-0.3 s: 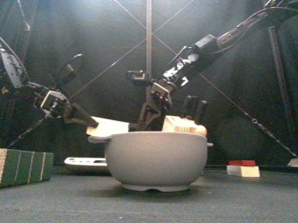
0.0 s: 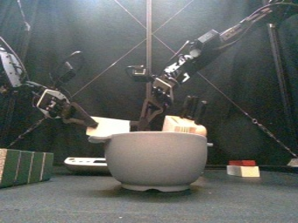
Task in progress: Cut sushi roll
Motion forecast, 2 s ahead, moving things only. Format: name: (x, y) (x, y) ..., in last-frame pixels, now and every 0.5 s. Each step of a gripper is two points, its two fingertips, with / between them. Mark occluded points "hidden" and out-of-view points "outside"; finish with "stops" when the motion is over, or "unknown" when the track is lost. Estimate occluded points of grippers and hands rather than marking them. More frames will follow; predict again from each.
cleaver with black handle: (117, 127) (118, 129) (119, 132) (119, 139) (120, 144)
robot's left gripper: (92, 115)/(92, 115) (92, 120)/(91, 120) (94, 126)/(94, 125) (94, 130)/(93, 130) (96, 135)/(95, 135)
robot's right gripper: (139, 121)/(140, 122) (141, 119)/(142, 121) (142, 120)/(142, 121) (143, 128)/(143, 129) (144, 137)/(144, 138)

